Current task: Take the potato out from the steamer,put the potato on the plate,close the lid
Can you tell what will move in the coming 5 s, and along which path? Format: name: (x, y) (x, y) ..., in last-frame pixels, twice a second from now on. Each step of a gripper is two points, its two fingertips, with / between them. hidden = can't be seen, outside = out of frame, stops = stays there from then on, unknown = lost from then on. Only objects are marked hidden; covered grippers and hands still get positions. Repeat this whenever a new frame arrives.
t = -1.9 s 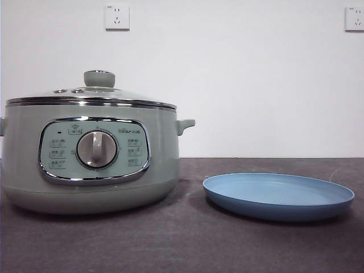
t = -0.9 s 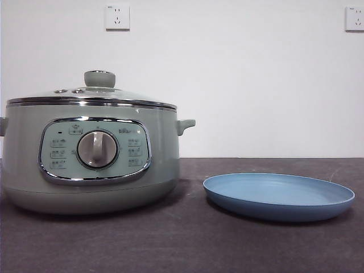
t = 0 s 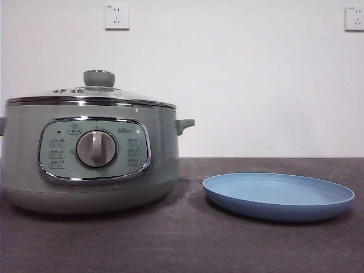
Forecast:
glass steamer lid with knob: (92, 93) (92, 93) (92, 93) (92, 93) (92, 93) (92, 93) (93, 61) (80, 5) hidden hidden hidden
left gripper: outside outside (62, 24)/(94, 6) (77, 66)/(109, 55) (84, 79)/(113, 74) (87, 84)/(114, 81) (88, 46)/(113, 46) outside outside outside outside
right gripper: outside outside outside outside outside outside outside outside outside (67, 106)/(117, 107) (76, 126)/(120, 125)

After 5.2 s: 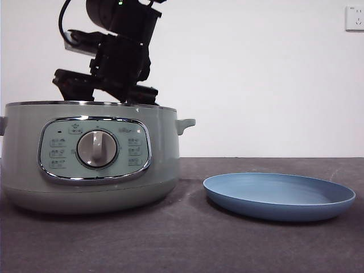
glass steamer lid with knob: hidden hidden hidden hidden hidden hidden hidden hidden (93, 48) (92, 82) (93, 92)
orange-brown potato: hidden (117, 69) (253, 4) (278, 95) (274, 159) (276, 182) stops
left gripper: outside outside outside outside outside outside outside outside (90, 31)/(115, 31) (90, 67)/(114, 67) (89, 80)/(115, 79)
right gripper: (81, 138)/(122, 136) (101, 65)/(134, 67) outside (264, 91)/(296, 85) (259, 157)/(292, 152) (259, 176)/(298, 175) (256, 124)/(305, 132) (271, 35)/(320, 44) outside outside outside

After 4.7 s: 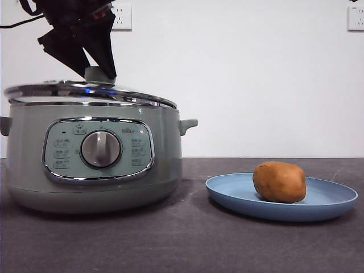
left gripper: (88, 79)/(113, 78) (91, 80)/(116, 80) (91, 81)/(116, 82) (90, 81)/(116, 82) (84, 84)/(118, 86) outside outside outside outside outside outside

